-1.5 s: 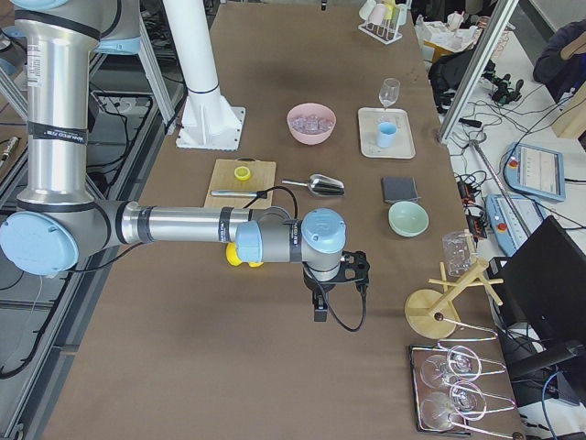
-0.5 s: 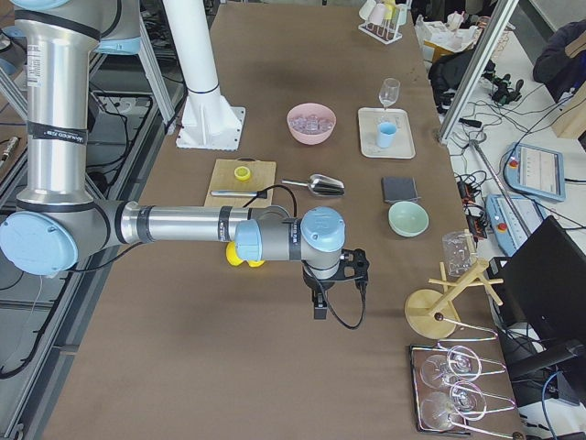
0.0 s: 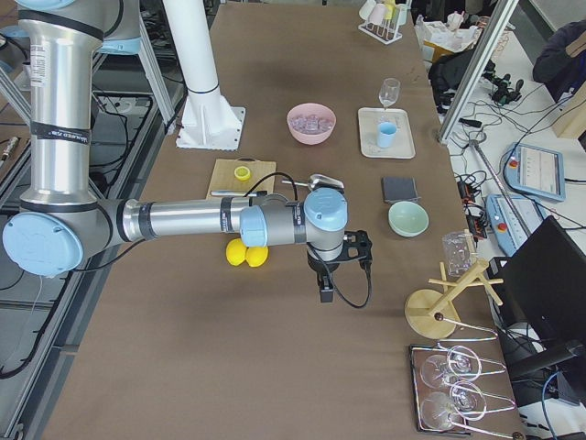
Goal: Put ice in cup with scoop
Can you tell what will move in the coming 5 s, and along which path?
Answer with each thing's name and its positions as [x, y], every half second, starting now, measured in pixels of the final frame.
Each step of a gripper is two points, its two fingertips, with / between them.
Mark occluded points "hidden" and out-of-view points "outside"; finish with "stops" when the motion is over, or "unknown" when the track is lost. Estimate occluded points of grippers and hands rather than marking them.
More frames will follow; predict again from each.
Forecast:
robot's left gripper: outside/[323, 7] [324, 3]/[324, 10] [329, 19]/[323, 24] [323, 43]/[311, 45] [327, 55]/[311, 57] [331, 72]/[313, 75] [330, 84]/[312, 87] [326, 91]/[307, 93] [320, 96]/[301, 96] stops
robot's right gripper: [321, 267]/[324, 298] [322, 233]/[325, 260] [318, 185]/[321, 207] [311, 164]/[311, 184] [301, 168]/[300, 186] [296, 175]/[294, 192] [293, 178]/[291, 194] [293, 179]/[291, 192] [289, 178]/[289, 191] stops

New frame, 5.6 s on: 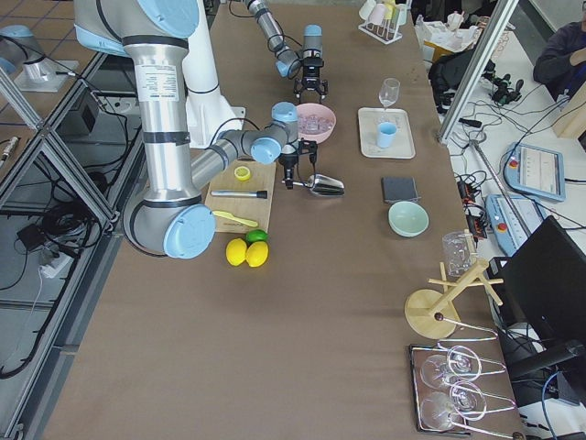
metal scoop: [320, 185] [320, 185] [320, 185] [323, 185] [328, 183] [340, 174] [344, 161] [333, 143] [322, 124] [309, 122] [297, 120]
robot's right gripper: [290, 179]/[290, 188] [290, 181]/[290, 189] [290, 182]/[290, 189] [290, 183]/[290, 187] [296, 182]/[296, 186] [312, 181]/[313, 185] [319, 175]/[322, 179] [312, 156]/[316, 158] [300, 133]/[304, 136] [282, 131]/[286, 134] [275, 122]/[280, 125]

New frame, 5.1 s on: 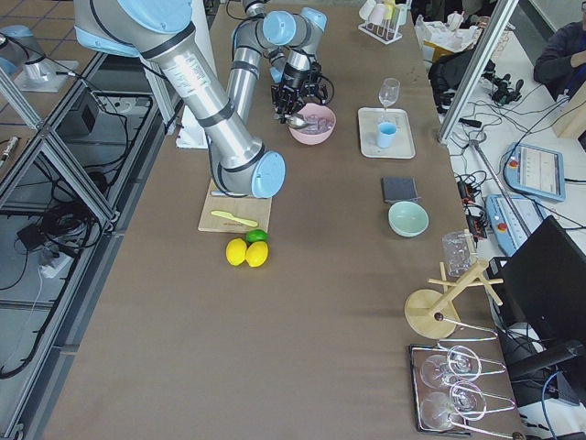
metal scoop: [295, 120] [297, 120] [300, 119] [300, 119] [299, 120] [299, 120] [301, 121] [304, 122] stops
robot's right gripper: [277, 121]/[281, 124] [282, 114]/[286, 117] [284, 114]/[288, 117] [283, 114]/[287, 117] [281, 113]/[285, 116] [281, 115]/[285, 118] [282, 118]/[286, 121] [287, 118]/[291, 120] [290, 119]/[294, 122] [291, 121]/[296, 123] [289, 125]/[293, 127]

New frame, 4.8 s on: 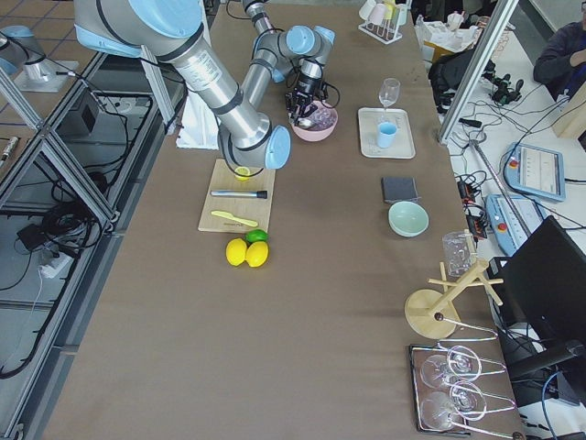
metal scoop: [307, 120] [307, 117] [307, 116] [308, 115] [309, 115] [306, 111] [303, 108] [301, 105] [315, 105] [329, 105] [341, 108]
robot's right gripper: [290, 124]/[294, 126] [288, 127]/[292, 129] [289, 127]/[293, 129] [291, 126]/[296, 127] [293, 126]/[298, 128] [293, 130]/[297, 131] [292, 130]/[297, 132] [289, 127]/[294, 128] [293, 120]/[298, 121] [304, 121]/[309, 123] [318, 130]/[322, 133]

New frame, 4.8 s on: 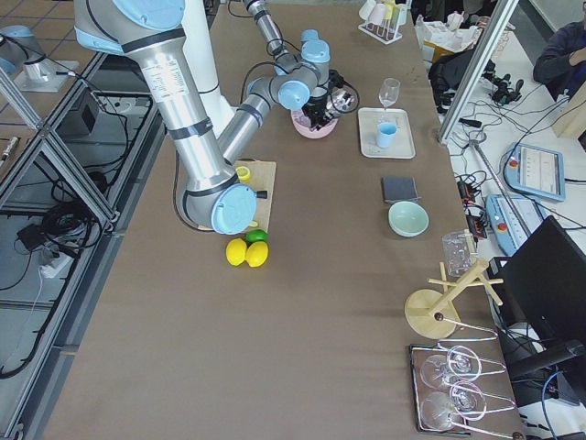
metal scoop: [338, 105] [347, 111] [356, 117] [362, 119] [365, 118] stops
robot's left gripper: [325, 107]/[306, 109] [327, 105]/[309, 107] [332, 100]/[314, 102] [336, 90]/[319, 92] [336, 77]/[321, 81] [337, 61]/[325, 67] [342, 42]/[333, 50] [344, 31]/[336, 40] stops
robot's right gripper: [314, 127]/[318, 129] [322, 131]/[326, 134] [326, 125]/[328, 129] [336, 119]/[338, 123] [344, 115]/[345, 119] [343, 114]/[345, 118] stops

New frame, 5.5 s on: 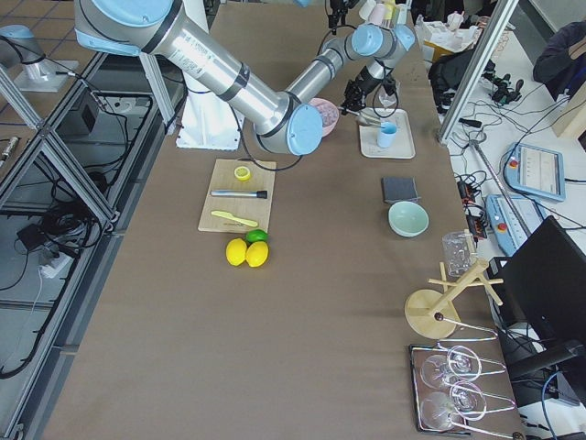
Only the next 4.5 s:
metal scoop: [366, 118] [353, 134] [340, 149] [327, 164] [322, 176] [319, 184] [317, 185] [317, 183] [324, 186] [330, 188]
robot's left gripper: [341, 27]/[333, 36] [341, 26]/[333, 35] [341, 17]/[334, 27] outside/[332, 10] outside outside stops
robot's right gripper: [340, 110]/[342, 114] [334, 117]/[336, 121] [307, 138]/[308, 142] [293, 163]/[294, 167] [288, 176]/[288, 180] [285, 184]/[285, 188] [285, 185]/[284, 189] [285, 183]/[285, 187] [293, 186]/[293, 190] [298, 188]/[298, 192]

